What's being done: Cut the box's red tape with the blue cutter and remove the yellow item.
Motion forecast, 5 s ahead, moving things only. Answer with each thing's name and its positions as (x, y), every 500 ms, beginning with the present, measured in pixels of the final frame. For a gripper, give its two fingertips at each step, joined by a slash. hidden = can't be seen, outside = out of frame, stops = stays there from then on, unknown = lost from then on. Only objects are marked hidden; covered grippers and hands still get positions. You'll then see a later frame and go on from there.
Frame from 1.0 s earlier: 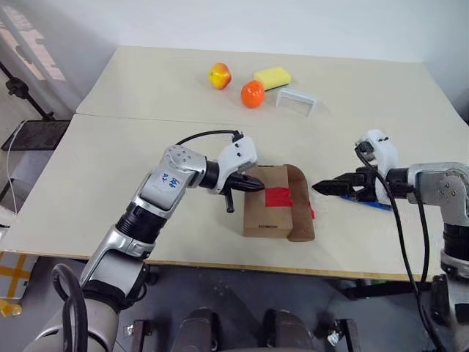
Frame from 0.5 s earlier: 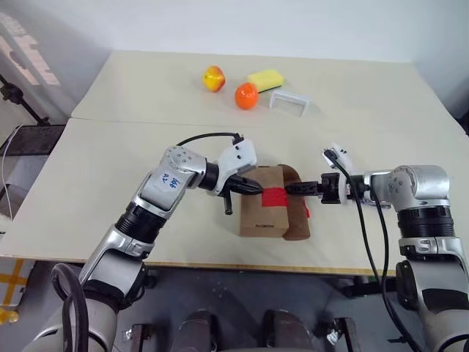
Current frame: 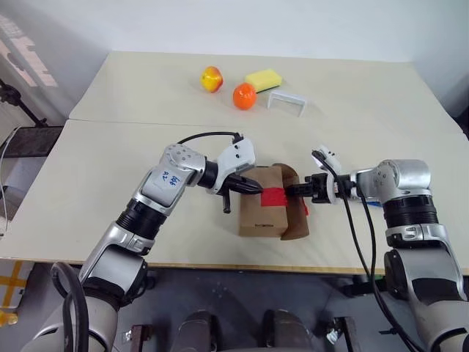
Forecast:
cardboard box with red tape: (273, 202) (287, 191) (295, 181) (292, 183) (289, 185) (286, 188) (284, 191) (279, 192) (292, 188) (289, 188) (293, 191)
yellow plush pear: hidden hidden (284, 191) (281, 191) (275, 197) (269, 198) (263, 198) (254, 197) (261, 200) (258, 200) (257, 202)
left gripper: (263, 191)/(262, 188) (267, 179)/(265, 176) (254, 192)/(252, 188) (254, 131)/(253, 128) (280, 168)/(278, 164) (264, 179)/(262, 175) (248, 187)/(246, 184) (233, 193)/(232, 190) (219, 187)/(216, 169) (269, 194)/(272, 158) (267, 205)/(270, 187)
right gripper: (284, 191)/(285, 188) (303, 178)/(305, 175) (303, 160)/(305, 156) (304, 161)/(306, 153) (301, 163)/(303, 154) (302, 168)/(304, 161) (304, 175)/(305, 170) (301, 181)/(303, 177) (315, 181)/(341, 160) (348, 185)/(367, 158) (357, 189)/(381, 163)

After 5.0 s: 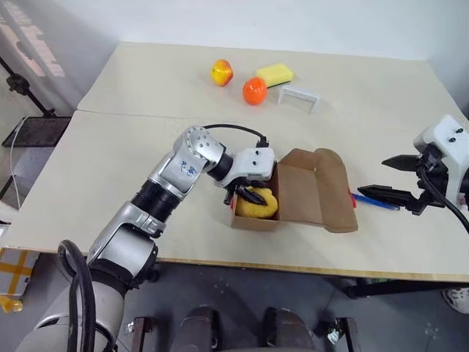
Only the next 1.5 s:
cardboard box with red tape: (293, 191) (287, 201) stops
yellow plush pear: (257, 202) (268, 153) (221, 131) (171, 138)
left gripper: (267, 205)/(270, 187) (279, 142)/(273, 130) (232, 124)/(221, 112) (185, 140)/(169, 125)
right gripper: (357, 189)/(381, 163) (353, 186)/(373, 154) (350, 179)/(366, 144) (348, 172)/(362, 139)

